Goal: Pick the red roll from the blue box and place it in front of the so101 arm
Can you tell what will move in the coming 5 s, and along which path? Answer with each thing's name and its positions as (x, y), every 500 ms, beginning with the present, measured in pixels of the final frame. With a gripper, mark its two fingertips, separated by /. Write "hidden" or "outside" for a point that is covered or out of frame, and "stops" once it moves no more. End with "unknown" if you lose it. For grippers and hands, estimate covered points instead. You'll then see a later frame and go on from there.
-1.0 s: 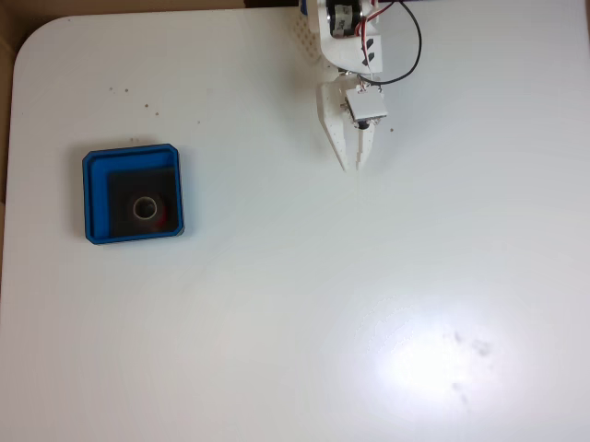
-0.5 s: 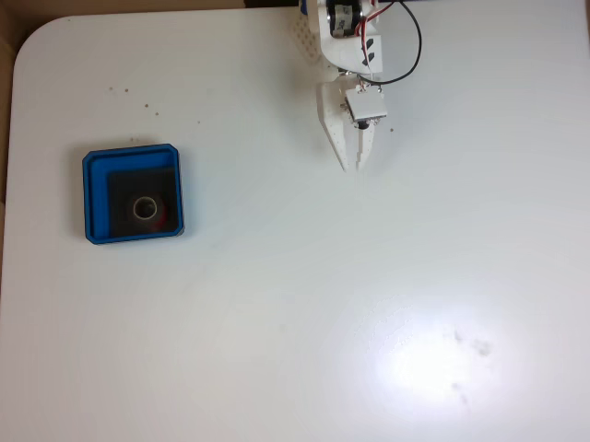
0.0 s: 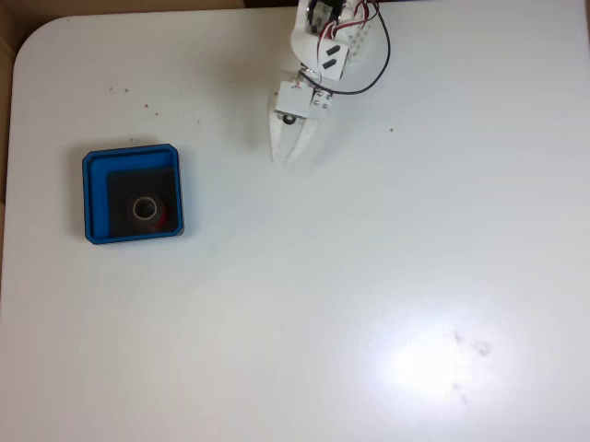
red tape roll: (147, 211) (147, 211) (147, 211) (147, 211) (147, 211) (147, 211) (150, 210) (158, 209) (158, 209) (151, 202) (152, 185)
gripper: (279, 163)/(279, 163) (211, 126)/(211, 126) (174, 144)/(174, 144) (109, 185)/(109, 185) (122, 190)/(122, 190) (124, 192)/(149, 191) (123, 201)/(146, 200) (132, 201)/(155, 200) (132, 201)/(154, 200) (132, 200)/(134, 200) (128, 185)/(130, 185)

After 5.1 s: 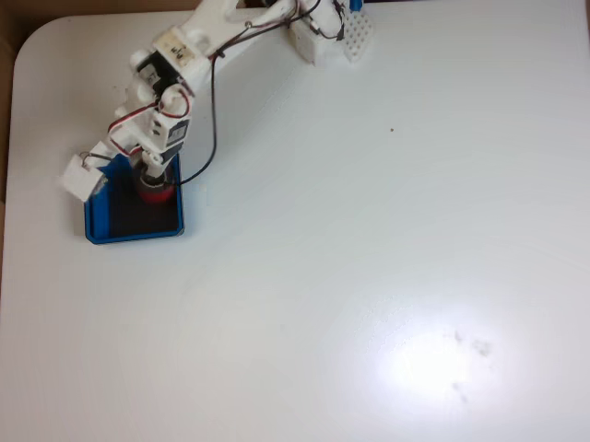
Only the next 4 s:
red tape roll: (153, 181) (277, 168) (325, 148) (344, 142) (350, 143) (349, 147) stops
gripper: (135, 180)/(136, 180) (259, 178)/(261, 178) (310, 161)/(311, 160) (337, 160)/(337, 159) (336, 158)/(337, 157) (336, 156)/(337, 155) (336, 157)/(340, 152) (339, 151)/(343, 149) (339, 173)/(342, 172)

